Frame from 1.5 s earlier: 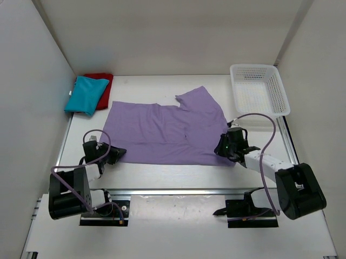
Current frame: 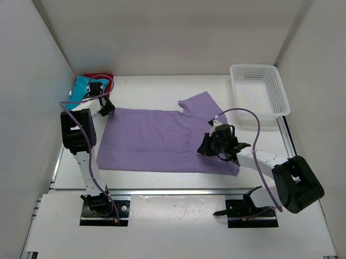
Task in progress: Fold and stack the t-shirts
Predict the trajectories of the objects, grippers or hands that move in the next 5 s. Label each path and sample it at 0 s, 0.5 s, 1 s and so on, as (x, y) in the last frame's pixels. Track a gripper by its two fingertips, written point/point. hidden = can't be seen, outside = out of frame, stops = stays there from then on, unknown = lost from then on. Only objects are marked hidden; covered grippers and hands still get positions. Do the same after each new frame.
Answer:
purple t-shirt: (171, 139) (171, 139) (171, 139) (171, 139) (171, 139) (171, 139) (169, 140) (168, 145) (168, 149) stops
robot's left gripper: (109, 112)/(113, 110) (110, 110)/(115, 107) (114, 109)/(114, 109) (114, 111)/(114, 111) (115, 111)/(115, 111) (113, 112)/(113, 112) (112, 114)/(112, 114) (111, 119)/(111, 119) (103, 124)/(103, 124) (103, 126)/(103, 124) (116, 134)/(116, 134)
robot's right gripper: (197, 151)/(198, 151) (194, 155)/(195, 155) (190, 122)/(194, 122) (202, 92)/(208, 93) (204, 92)/(209, 92) (207, 94)/(209, 94) (214, 97)/(216, 97) (222, 128)/(223, 128) (227, 141)/(228, 141) (224, 151)/(229, 152) (200, 136)/(206, 135)

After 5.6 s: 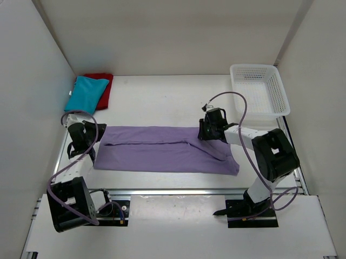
purple t-shirt: (168, 149) (168, 149) (168, 149) (168, 149) (168, 149) (168, 149) (168, 149) (168, 149) (160, 135) (152, 121) (152, 121)
robot's left gripper: (105, 125)/(105, 125) (137, 133)/(137, 133) (139, 132)/(139, 132) (169, 141)/(169, 141) (193, 141)/(193, 141) (185, 161)/(185, 161) (178, 156)/(179, 156) (188, 159)/(188, 159) (168, 149)/(168, 149) (155, 146)/(155, 146) (145, 144)/(145, 144)
robot's right gripper: (198, 136)/(201, 136) (192, 142)/(193, 142) (191, 151)/(193, 150) (217, 155)/(219, 155) (217, 154)/(219, 154) (213, 162)/(214, 162) (215, 164)/(216, 164) (208, 147)/(210, 148) (182, 103)/(183, 103) (180, 86)/(182, 86) (158, 150)/(163, 150)

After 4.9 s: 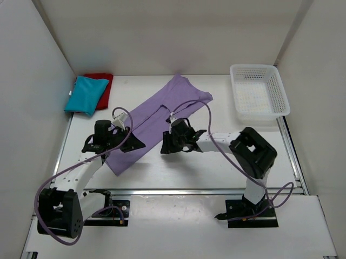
purple t-shirt: (152, 121) (152, 121) (181, 130) (188, 132) (188, 132) (188, 131) (189, 122) (188, 115) stops
robot's left gripper: (145, 145)/(145, 145) (145, 144)/(145, 144) (156, 156)/(157, 156) (153, 173)/(160, 174) (161, 179)/(166, 179) (162, 181)/(162, 181) (170, 134)/(170, 134) (166, 116)/(166, 116) (166, 114)/(168, 112) (172, 142)/(173, 141) (165, 147)/(168, 145)
robot's right gripper: (161, 151)/(166, 150) (155, 142)/(156, 142) (202, 139)/(205, 140) (207, 167)/(212, 168) (211, 182)/(214, 183) (208, 185)/(210, 186) (215, 142)/(216, 142) (213, 118)/(214, 118) (210, 114)/(216, 117) (196, 131)/(197, 131) (205, 148)/(209, 149)

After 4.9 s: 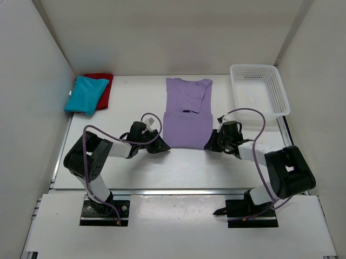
purple t-shirt: (188, 114) (188, 114) (189, 117) (189, 121) (187, 122) (185, 122) (185, 117) (187, 117) (189, 114) (146, 67) (103, 84)
robot's left gripper: (168, 149)/(170, 148) (159, 148)/(164, 146) (163, 146)/(163, 146) (157, 156)/(157, 156) (152, 151)/(152, 151) (162, 103)/(162, 103) (154, 96)/(157, 93) (156, 122)/(165, 116) (175, 111)/(175, 111) (150, 54)/(150, 54) (84, 114)/(83, 100)
robot's right gripper: (204, 147)/(206, 147) (210, 148)/(217, 150) (209, 146)/(210, 147) (206, 163)/(207, 163) (205, 160)/(206, 160) (211, 112)/(212, 112) (207, 97)/(212, 99) (196, 137)/(202, 139) (197, 139)/(203, 140) (199, 141)/(205, 142) (193, 148)/(199, 149)

